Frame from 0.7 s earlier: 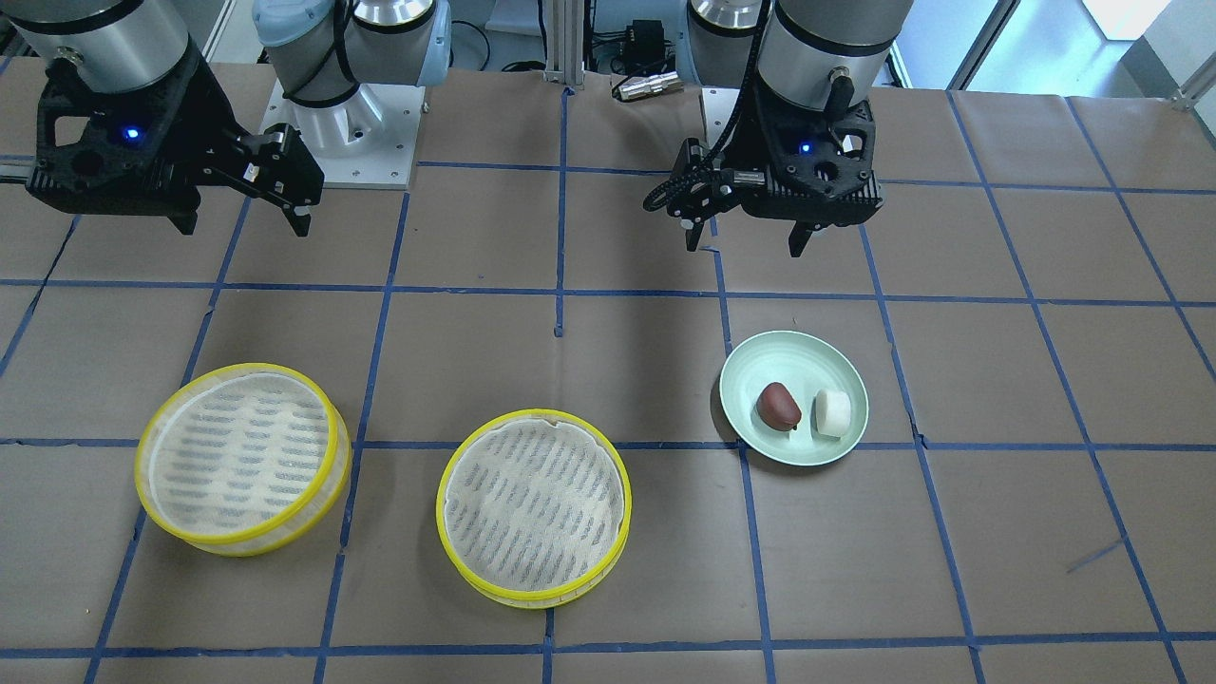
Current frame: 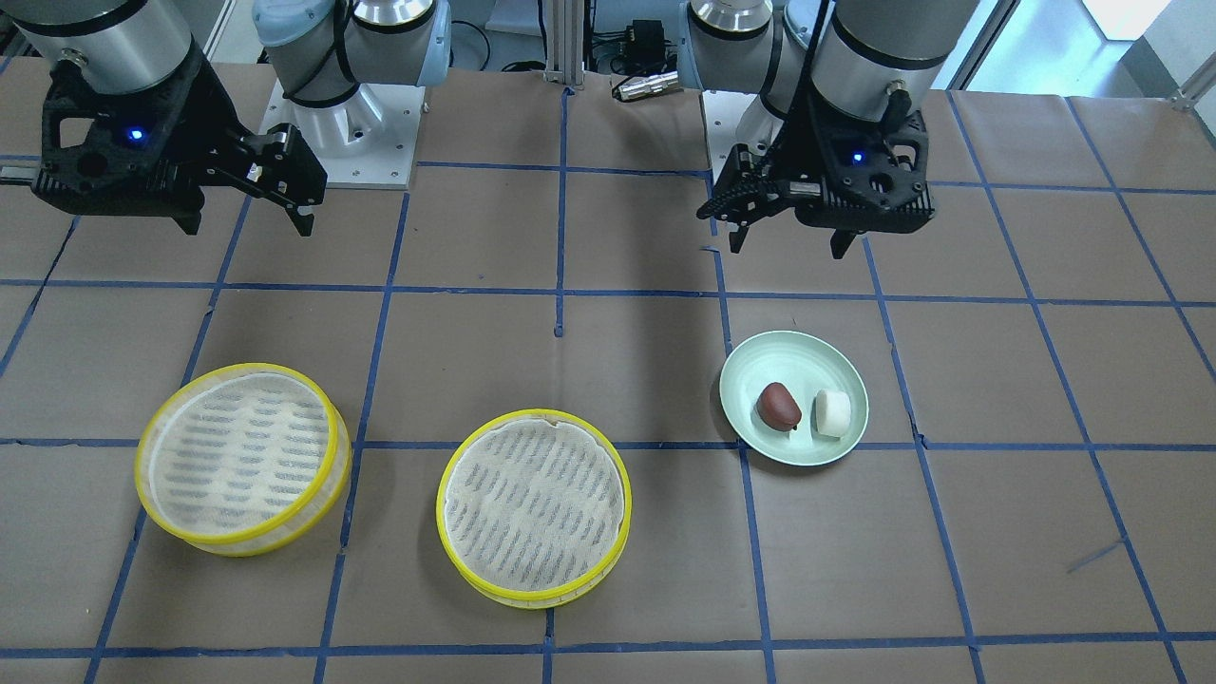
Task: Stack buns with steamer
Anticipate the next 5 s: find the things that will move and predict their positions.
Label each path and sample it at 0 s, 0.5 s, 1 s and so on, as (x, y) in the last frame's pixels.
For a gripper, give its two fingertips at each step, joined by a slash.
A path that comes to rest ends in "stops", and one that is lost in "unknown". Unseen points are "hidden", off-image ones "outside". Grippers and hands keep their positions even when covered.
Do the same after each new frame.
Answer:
white bun: (832, 412) (832, 412) (832, 412) (832, 412) (832, 412) (743, 435) (636, 462) (571, 461) (553, 455) (558, 466) (559, 467)
robot's left gripper: (824, 255)/(732, 249) (893, 319)/(815, 312) (887, 389)/(822, 385) (867, 403)/(812, 399) (845, 403)/(829, 402) (796, 420)/(790, 421) (629, 448)/(625, 450) (580, 465)/(556, 481) (601, 455)/(551, 488) (713, 440)/(649, 454) (814, 415)/(748, 413)
robot's right gripper: (306, 229)/(203, 227) (308, 232)/(206, 230) (309, 233)/(207, 231) (309, 233)/(207, 231) (307, 235)/(206, 232) (225, 288)/(119, 283) (115, 388)/(18, 385) (164, 439)/(83, 439) (188, 442)/(121, 443) (164, 446)/(151, 447) (128, 462)/(121, 462)

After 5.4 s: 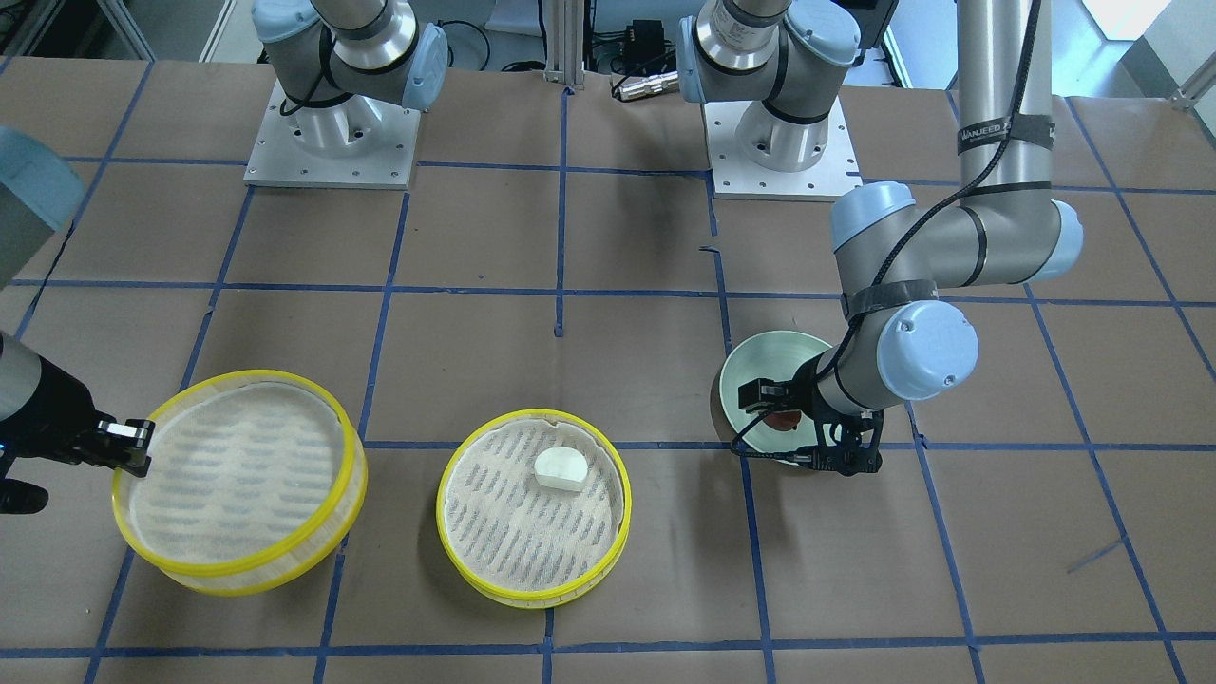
brown bun: (779, 408) (779, 408) (732, 406) (679, 404) (632, 415) (587, 434) (562, 445) (535, 479) (508, 515) (498, 530) (498, 532)
yellow-rimmed steamer tray: (239, 481) (397, 491) (466, 489) (524, 486) (542, 486) (539, 487) stops
robot's left gripper: (807, 408)/(747, 404) (790, 406)/(762, 403) (774, 398)/(767, 399) (686, 401)/(681, 407) (627, 419)/(625, 430) (571, 439)/(566, 457) (567, 439)/(561, 459) (576, 431)/(564, 471) (584, 428)/(568, 477) (667, 444)/(637, 476) (776, 420)/(721, 436)
robot's right gripper: (187, 465)/(179, 464) (343, 455)/(336, 453) (428, 453)/(421, 451) (451, 451)/(445, 449) (451, 457)/(445, 456) (448, 461)/(442, 460) (442, 462)/(435, 461) (449, 461)/(428, 456) (426, 457)/(349, 443) (316, 332)/(221, 323) (307, 216)/(204, 210)

